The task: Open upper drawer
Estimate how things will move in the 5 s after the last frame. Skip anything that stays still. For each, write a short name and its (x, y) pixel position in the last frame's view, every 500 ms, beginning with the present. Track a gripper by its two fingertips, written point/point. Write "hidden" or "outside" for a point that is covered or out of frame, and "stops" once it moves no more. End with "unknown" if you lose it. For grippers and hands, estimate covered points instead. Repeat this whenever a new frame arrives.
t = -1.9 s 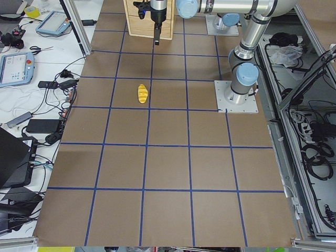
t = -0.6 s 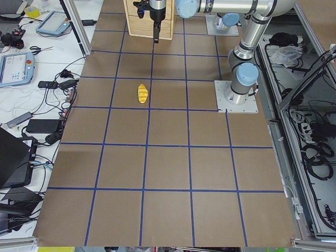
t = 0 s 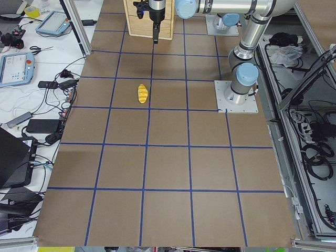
robot's left gripper: (159, 44)/(159, 33) (157, 45)/(156, 33) (153, 39)/(152, 28) (149, 32)/(148, 20) (148, 24)/(146, 12) (148, 20)/(146, 8) (149, 19)/(146, 7) (150, 17)/(147, 5) (151, 17)/(149, 5) stops

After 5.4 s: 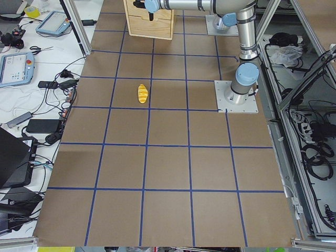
wooden drawer with black handle: (149, 7) (149, 7) (149, 7) (149, 8) (149, 8) (148, 10) (147, 13) (146, 15) (146, 17) (145, 19) (144, 21)
robot's left gripper: (151, 19)/(149, 8) (151, 20)/(149, 8) (150, 21)/(149, 9) (149, 21)/(148, 10) (148, 22)/(147, 11) (146, 25)/(146, 13) (144, 27)/(144, 15) (143, 29)/(142, 18) (141, 32)/(140, 21) (139, 34)/(139, 23) (138, 37)/(137, 25)

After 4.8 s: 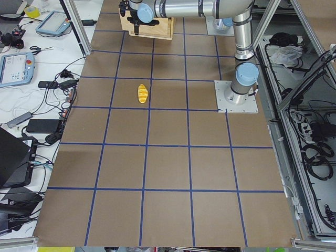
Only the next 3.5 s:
robot's left gripper: (139, 36)/(138, 24) (137, 38)/(136, 26) (137, 38)/(136, 27) (136, 39)/(135, 28) (136, 37)/(135, 26) (137, 34)/(136, 22) (135, 40)/(136, 29) (145, 45)/(146, 33)

